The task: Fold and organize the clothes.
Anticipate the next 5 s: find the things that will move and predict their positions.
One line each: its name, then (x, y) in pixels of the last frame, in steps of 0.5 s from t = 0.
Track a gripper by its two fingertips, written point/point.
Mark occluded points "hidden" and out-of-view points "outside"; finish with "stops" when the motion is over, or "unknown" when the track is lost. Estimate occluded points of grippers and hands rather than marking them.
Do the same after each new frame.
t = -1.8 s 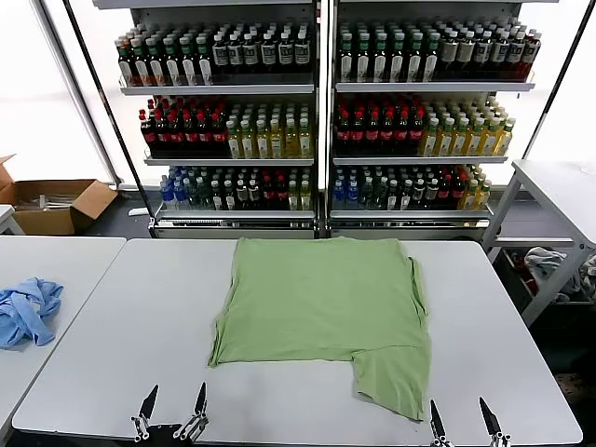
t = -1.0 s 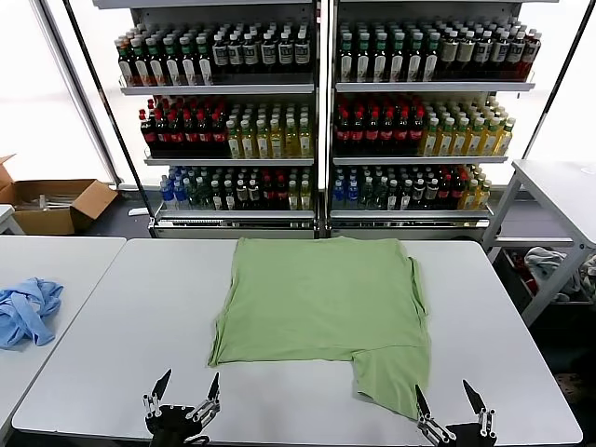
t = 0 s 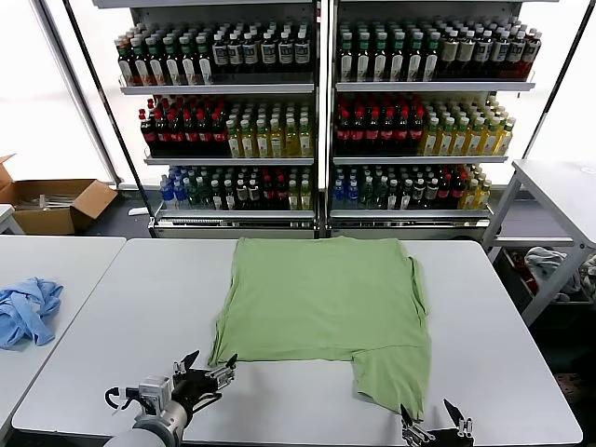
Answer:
green shirt: (327, 305) (327, 305) (327, 305) (328, 305) (328, 302) (329, 289) (328, 280) (323, 277) stops
robot's left gripper: (198, 353)/(235, 355) (200, 350)/(227, 351) (218, 359)/(224, 359) (222, 358)/(224, 358) (219, 326)/(220, 326) (228, 294)/(230, 294) (234, 278)/(235, 278) (228, 279)/(230, 279) (222, 274)/(234, 274) (209, 266)/(241, 266) (218, 294)/(251, 297)
robot's right gripper: (442, 403)/(400, 407) (428, 399)/(395, 402) (407, 397)/(398, 399) (410, 390)/(408, 391) (429, 354)/(426, 355) (433, 304)/(430, 305) (423, 269)/(421, 269) (409, 259)/(407, 260) (417, 258)/(402, 263) (432, 259)/(399, 265) (435, 289)/(401, 294)

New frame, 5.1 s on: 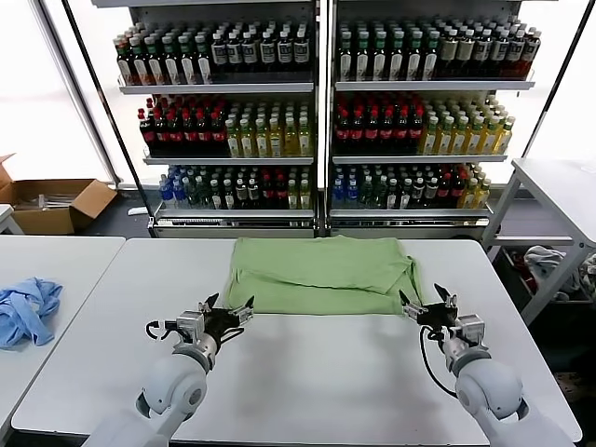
green shirt: (322, 277) (322, 277) (322, 277) (322, 277) (318, 296) (314, 319) (308, 352) (305, 365) stops
robot's left gripper: (219, 298)/(252, 301) (217, 304)/(249, 305) (222, 304)/(244, 304) (232, 307)/(236, 307) (229, 309)/(231, 309) (205, 346)/(207, 346) (183, 400)/(186, 400) (165, 408)/(178, 408) (143, 379)/(186, 377) (169, 328)/(213, 329) (189, 303)/(225, 308)
robot's right gripper: (435, 293)/(401, 298) (434, 303)/(407, 306) (426, 309)/(408, 310) (416, 311)/(413, 311) (419, 314)/(416, 315) (419, 367)/(416, 368) (423, 417)/(420, 418) (429, 426)/(416, 430) (447, 404)/(408, 417) (439, 318)/(402, 329) (416, 267)/(385, 275)

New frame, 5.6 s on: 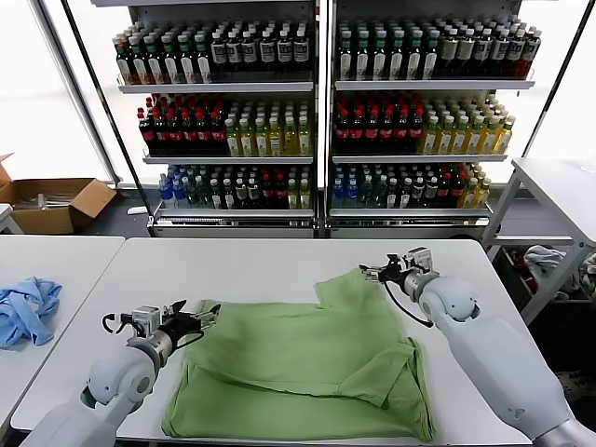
green shirt: (304, 367) (304, 367) (304, 367) (304, 367) (304, 365) (302, 368) (301, 383) (301, 390) stops
robot's left gripper: (186, 303)/(219, 307) (185, 305)/(217, 308) (187, 310)/(213, 311) (204, 316)/(212, 317) (203, 304)/(205, 305) (198, 307)/(200, 308) (196, 337)/(198, 337) (192, 353)/(194, 354) (188, 367)/(190, 368) (193, 375)/(195, 375) (184, 368)/(194, 372)
robot's right gripper: (385, 258)/(358, 268) (377, 264)/(351, 274) (370, 273)/(348, 282) (363, 284)/(356, 287) (370, 277)/(368, 278) (376, 289)/(374, 290) (373, 330)/(371, 332) (384, 361)/(381, 363) (392, 378)/(390, 380) (409, 380)/(406, 381) (436, 352)/(415, 353)

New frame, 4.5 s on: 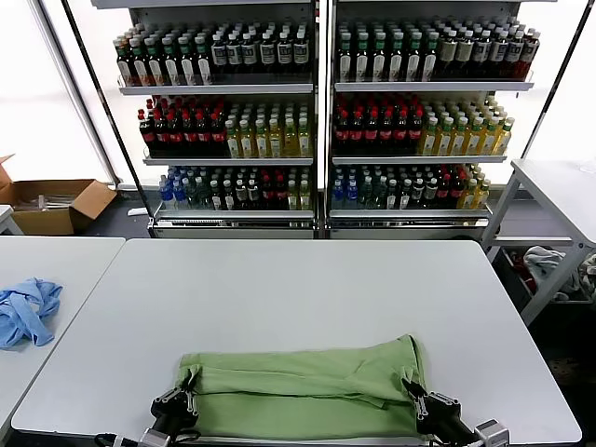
green shirt: (302, 392) (302, 391) (302, 391) (302, 391) (302, 391) (302, 391) (305, 391) (291, 384) (216, 369) (181, 359) (208, 361)
robot's left gripper: (193, 375)/(195, 375) (184, 368)/(194, 372) (152, 339)/(189, 347) (162, 369)/(205, 373) (161, 372)/(201, 371) (168, 383)/(205, 379) (193, 383)/(214, 381) (194, 364)/(196, 364) (92, 331)/(95, 330) (106, 320)/(109, 319) (193, 330)/(195, 330)
robot's right gripper: (409, 380)/(406, 381) (436, 352)/(415, 353) (467, 333)/(425, 334) (473, 348)/(431, 352) (483, 361)/(440, 365) (485, 365)/(441, 368) (484, 365)/(441, 369) (481, 363)/(438, 367) (479, 360)/(436, 364) stops

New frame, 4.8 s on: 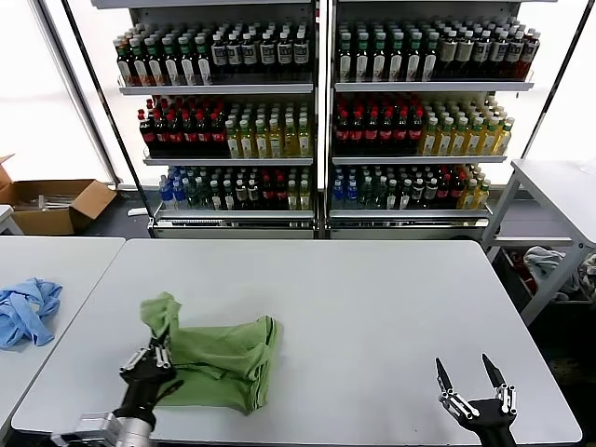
green shirt: (206, 359) (210, 362) (213, 364) (214, 366) (215, 366) (215, 366) (215, 366) (216, 366) (217, 365) (219, 365) (149, 338)
robot's left gripper: (164, 325)/(167, 324) (219, 338)/(222, 338) (235, 346)/(244, 347) (251, 353)/(283, 362) (278, 358)/(319, 374) (192, 319)/(235, 325) (145, 343)/(186, 342) (143, 362)/(182, 359) (161, 362)/(184, 361) (172, 359)/(176, 359) (120, 321)/(123, 321)
robot's right gripper: (481, 358)/(438, 361) (479, 357)/(436, 360) (475, 359)/(432, 362) (473, 359)/(429, 362) (471, 357)/(428, 360) (473, 356)/(430, 360) (474, 358)/(430, 361) (474, 358)/(430, 362) (474, 358)/(431, 362) (474, 355)/(430, 358) (467, 348)/(425, 351)

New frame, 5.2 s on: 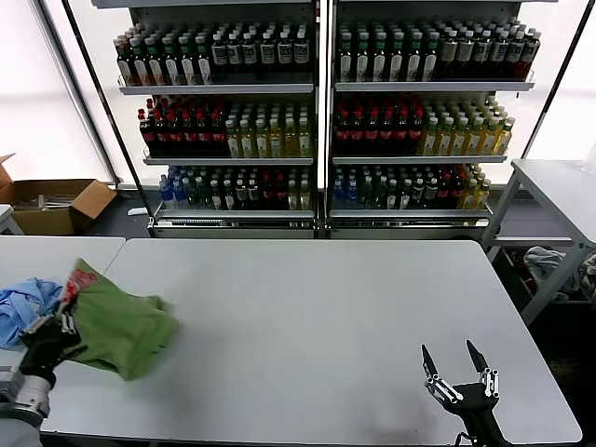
green shirt: (114, 325) (98, 343) (155, 350) (197, 347) (200, 349) (203, 351) (204, 351) (204, 350) (205, 349) (239, 339) (299, 326)
robot's left gripper: (76, 298)/(80, 298) (107, 313)/(111, 314) (199, 340)/(202, 341) (244, 327)/(258, 331) (250, 308)/(289, 320) (198, 288)/(245, 297) (178, 289)/(225, 297) (174, 296)/(221, 302) (176, 300)/(223, 307) (174, 305)/(221, 311) (177, 308)/(223, 313)
robot's right gripper: (466, 344)/(424, 348) (472, 344)/(429, 347) (470, 344)/(427, 348) (468, 342)/(425, 345) (448, 333)/(406, 337) (357, 309)/(323, 312) (295, 319)/(261, 326) (277, 334)/(248, 339) (260, 336)/(250, 337) (279, 322)/(276, 322) (346, 305)/(343, 305)

